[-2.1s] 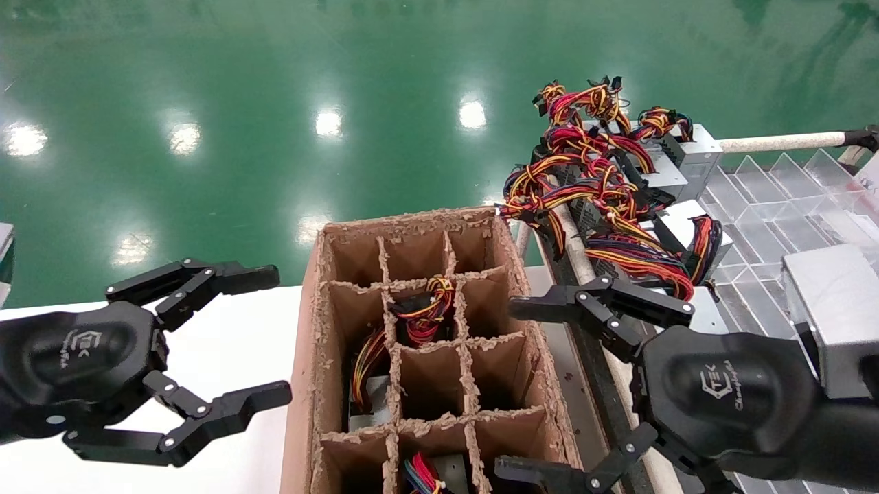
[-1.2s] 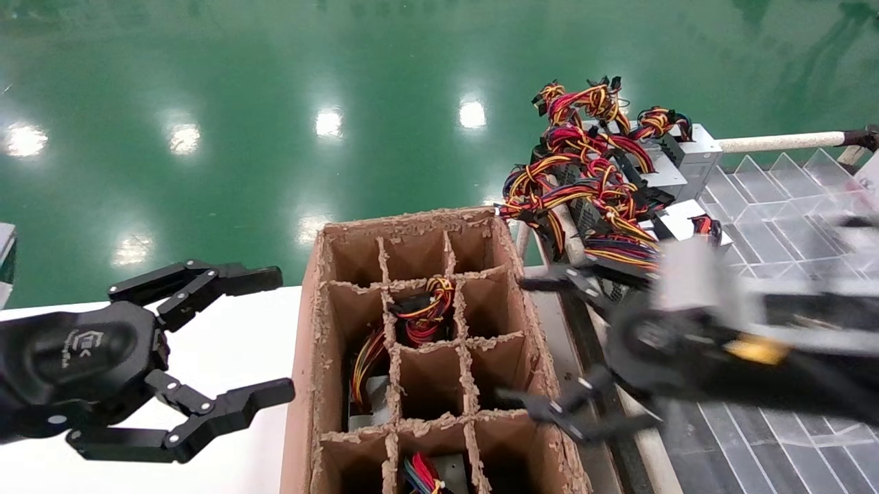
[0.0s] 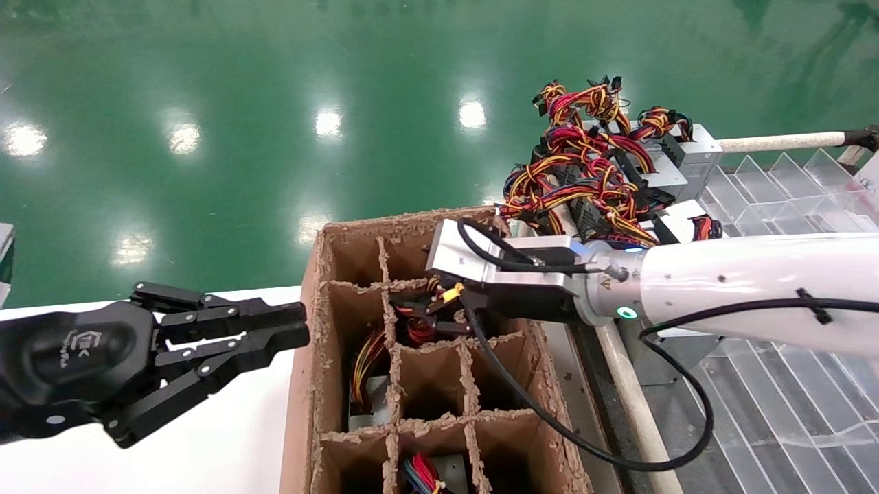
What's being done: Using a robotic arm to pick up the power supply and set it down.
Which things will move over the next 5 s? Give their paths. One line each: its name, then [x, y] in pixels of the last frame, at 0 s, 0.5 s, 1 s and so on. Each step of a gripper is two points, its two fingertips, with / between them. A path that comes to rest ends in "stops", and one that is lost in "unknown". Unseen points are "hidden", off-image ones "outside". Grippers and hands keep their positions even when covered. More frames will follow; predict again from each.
grey power supply with cables: [426, 335] [426, 335] [426, 335] [426, 335] [426, 335] [426, 335] [426, 335] [426, 334] [427, 314] [477, 222] [537, 122]
right gripper: [402, 306]/[413, 333] [401, 306]/[412, 331] [400, 305]/[411, 328] [400, 305]/[410, 325] [401, 307]/[410, 322] [402, 309]/[409, 320] [402, 306]/[407, 314] [399, 285]/[402, 292] [410, 210]/[410, 217] outside outside

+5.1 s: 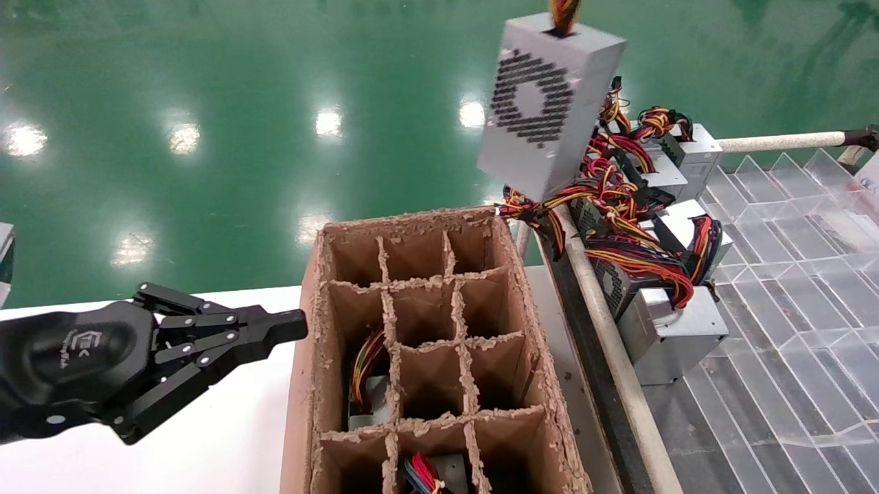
grey power supply with cables: [549, 102] [710, 93] [838, 159] [770, 189] [744, 171] [741, 169] [728, 171] [732, 167] [733, 167] [732, 169] [724, 173]
right gripper: outside outside outside outside [847, 1]/[847, 10] outside [814, 0]/[814, 5] [813, 1]/[813, 5] [808, 1]/[808, 9] [790, 5]/[790, 14] [757, 15]/[757, 23]

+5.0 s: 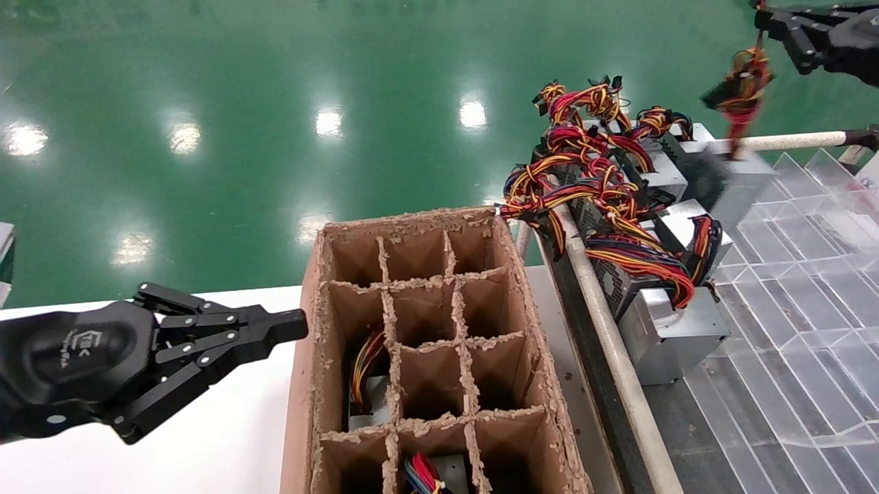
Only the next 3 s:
grey power supply with cables: [724, 173] [710, 182] [711, 186] stops
left gripper: [304, 318]/[306, 329] [304, 318]/[306, 329] [304, 318]/[306, 329] [304, 318]/[306, 329] [304, 318]/[306, 330] [304, 315]/[307, 333] [299, 297]/[308, 352]
right gripper: [757, 15]/[757, 23] [731, 37]/[731, 45] [723, 29]/[712, 41] [719, 9]/[682, 36] [698, 25]/[644, 71] [650, 71]/[596, 134] [575, 172]/[540, 270]

